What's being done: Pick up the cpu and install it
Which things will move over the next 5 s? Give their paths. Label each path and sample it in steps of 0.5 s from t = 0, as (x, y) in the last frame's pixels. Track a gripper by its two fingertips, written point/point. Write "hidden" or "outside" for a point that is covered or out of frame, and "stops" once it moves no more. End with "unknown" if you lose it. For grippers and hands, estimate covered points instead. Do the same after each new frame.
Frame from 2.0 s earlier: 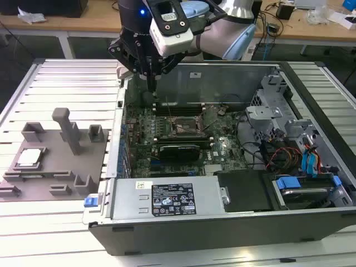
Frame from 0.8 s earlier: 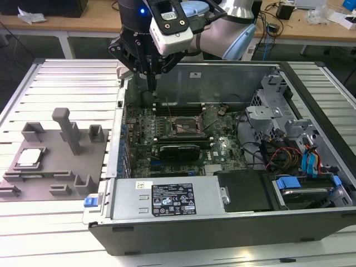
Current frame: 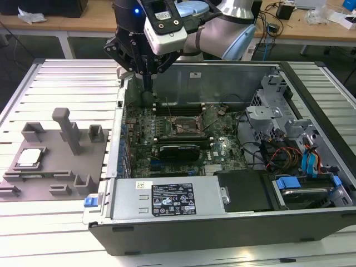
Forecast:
gripper: (150, 90)/(149, 90) (146, 90)/(146, 90) (144, 90)/(144, 90) (143, 90)/(143, 90) (139, 90)/(138, 90) (134, 90)/(133, 90) (129, 90)/(129, 90) (124, 90)/(123, 90) (119, 90)/(118, 90) (113, 90)/(113, 90) (107, 90)/(107, 90)

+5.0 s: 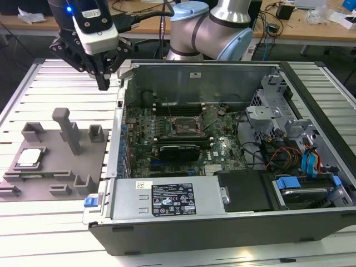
gripper: (107, 90)/(107, 90) (100, 90)/(100, 90) (92, 91)/(92, 91) (84, 91)/(84, 91) (75, 92)/(74, 92) (67, 93)/(66, 93) (60, 94)/(60, 94) (53, 95)/(52, 95) (48, 96)/(47, 96) (43, 99)/(42, 99) (37, 104)/(37, 104)

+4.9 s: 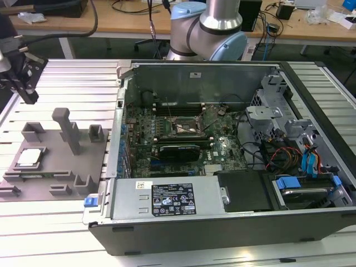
gripper: (38, 103)/(37, 103) (34, 107)/(34, 107) (33, 113)/(33, 113) (35, 118)/(35, 118) (35, 119)/(35, 119) (35, 119)/(35, 119) (35, 119)/(35, 119) (35, 120)/(34, 120) (33, 120)/(33, 120) (30, 122)/(30, 122) (29, 125)/(29, 125)

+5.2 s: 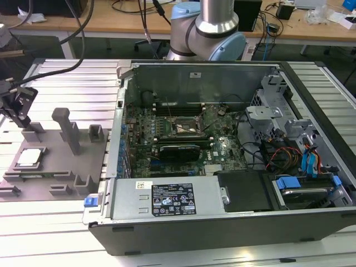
gripper: (29, 126)/(29, 126) (29, 130)/(29, 130) (28, 133)/(28, 133) (26, 137)/(26, 137) (25, 138)/(25, 138) (25, 140)/(25, 140) (26, 144)/(26, 144) (27, 150)/(26, 150) (29, 153)/(29, 153) (31, 156)/(31, 156) (31, 156)/(31, 156)

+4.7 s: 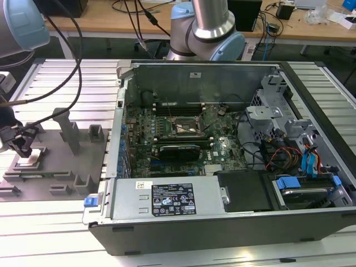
gripper: (31, 156)/(31, 156) (31, 156)/(31, 156) (35, 156)/(27, 156) (39, 156)/(23, 156) (40, 156)/(21, 156) (40, 156)/(22, 156) (42, 156)/(20, 156) (43, 157)/(22, 157) stops

